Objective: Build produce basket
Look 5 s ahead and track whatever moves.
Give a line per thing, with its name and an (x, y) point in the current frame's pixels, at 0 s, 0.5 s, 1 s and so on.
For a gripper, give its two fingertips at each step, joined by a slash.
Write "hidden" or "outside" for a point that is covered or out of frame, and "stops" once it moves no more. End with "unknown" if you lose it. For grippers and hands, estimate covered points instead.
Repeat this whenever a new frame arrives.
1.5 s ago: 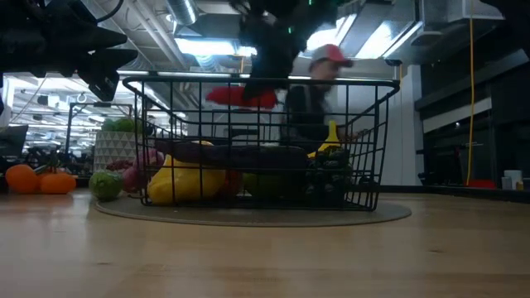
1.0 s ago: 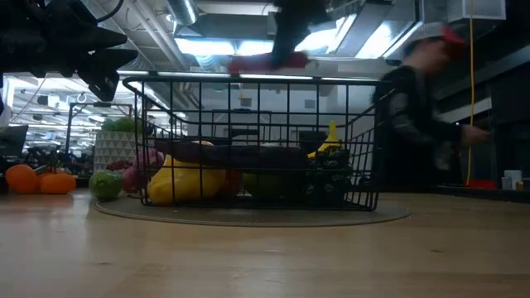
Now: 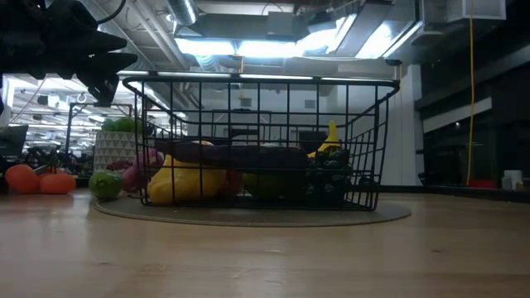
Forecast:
red pepper: hidden hidden (296, 15) (292, 32) (293, 116) (321, 154) stops
robot's left gripper: (135, 57)/(125, 45) (135, 57)/(125, 45) (135, 57)/(125, 44) (135, 57)/(125, 44) (135, 57)/(125, 44) (135, 57)/(125, 45) (135, 57)/(126, 44) (145, 81)/(142, 68) (150, 47)/(148, 32) (95, 120)/(103, 115) (60, 149)/(70, 150)
robot's right gripper: outside outside (308, 29)/(304, 40) (296, 22)/(293, 32) (299, 10)/(291, 30) (306, 11)/(297, 32) (346, 0)/(336, 21) outside/(366, 7) (381, 39)/(372, 50) (373, 36)/(366, 46) (372, 35)/(365, 46)

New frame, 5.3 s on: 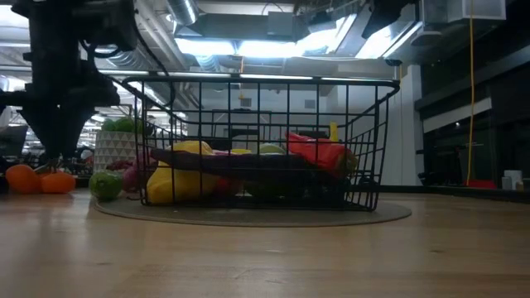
orange fruit cluster on stem: (41, 180) (41, 180) (41, 180) (41, 180) (41, 180) (47, 178) (120, 135) (135, 119) (131, 112) (129, 108) (128, 108)
robot's left gripper: (62, 155)/(72, 155) (65, 126)/(77, 128) (52, 143)/(63, 147) (50, 148)/(61, 153) (51, 147)/(61, 153) (59, 149)/(59, 149) (112, 117)/(112, 117) (197, 32)/(198, 31) (211, 17)/(212, 16) (211, 17)/(212, 16) (129, 44)/(131, 39)

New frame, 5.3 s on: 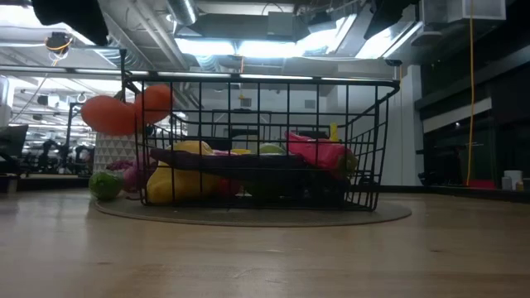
orange fruit cluster on stem: (128, 108) (128, 108) (128, 108) (128, 108) (126, 108) (125, 108) (126, 102) (148, 85) (194, 74) (222, 116) (229, 142)
robot's left gripper: (109, 45)/(109, 39) (121, 67)/(121, 63) (113, 69)/(113, 64) (125, 68)/(126, 63) (131, 72)/(133, 67) (133, 72)/(134, 71) (141, 73)/(141, 73) (159, 49)/(159, 49) (201, 39)/(201, 38) (218, 40)/(220, 38) (219, 39)/(221, 38)

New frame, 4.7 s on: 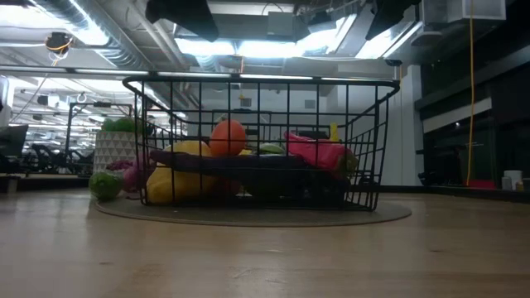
robot's left gripper: (218, 40)/(220, 38) (219, 39)/(221, 38) (190, 53)/(191, 52) (194, 50)/(194, 50) (166, 57)/(169, 56) (106, 60)/(112, 56) (73, 73)/(92, 72) (103, 127)/(121, 124) (108, 144)/(126, 140) (106, 160)/(126, 156) (91, 170)/(110, 170)
robot's right gripper: (377, 38)/(369, 48) (377, 38)/(369, 48) (385, 67)/(376, 75) (380, 72)/(372, 79) stops

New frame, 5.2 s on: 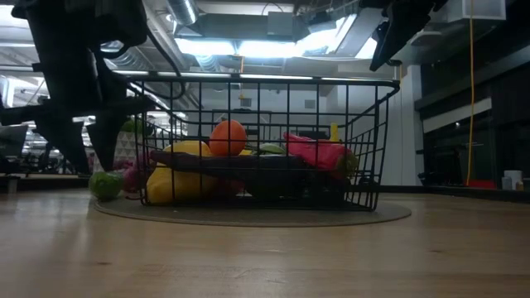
green cucumber: (106, 185) (104, 185) (101, 184) (86, 183) (64, 182) (50, 181) (49, 182) (53, 182) (60, 183) stops
robot's left gripper: (90, 171)/(110, 169) (98, 171)/(120, 168) (94, 178)/(115, 176) (47, 173)/(64, 179) (55, 171)/(71, 177) (61, 173)/(63, 174) (76, 158)/(76, 158) (77, 154)/(77, 154) (67, 152)/(85, 156) (45, 158)/(75, 164) (46, 165)/(77, 171)
robot's right gripper: (378, 71)/(372, 79) (378, 71)/(372, 79) (379, 71)/(372, 79) (379, 71)/(372, 79) (378, 71)/(372, 79) (379, 71)/(372, 79) (379, 71)/(372, 79) (385, 88)/(378, 94) (372, 73)/(365, 81) stops

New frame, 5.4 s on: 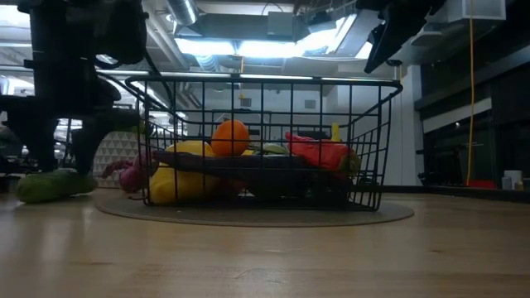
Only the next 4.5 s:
green cucumber: (55, 185) (49, 184) (43, 182) (30, 173) (130, 94) (230, 41) (240, 83) (249, 125) stops
robot's left gripper: (54, 170)/(85, 174) (53, 175)/(84, 178) (42, 181)/(72, 187) (28, 164)/(41, 169) (121, 96)/(130, 97) (240, 42)/(245, 39) (248, 65)/(254, 65) (244, 67)/(250, 68) (213, 64)/(219, 67) (158, 61)/(164, 60)
robot's right gripper: (373, 73)/(366, 81) (374, 74)/(367, 82) (375, 74)/(367, 82) (375, 74)/(367, 82) (376, 74)/(368, 82) (375, 74)/(368, 82) (377, 75)/(370, 83) (377, 75)/(370, 83) (371, 72)/(365, 81) (339, 53)/(334, 61)

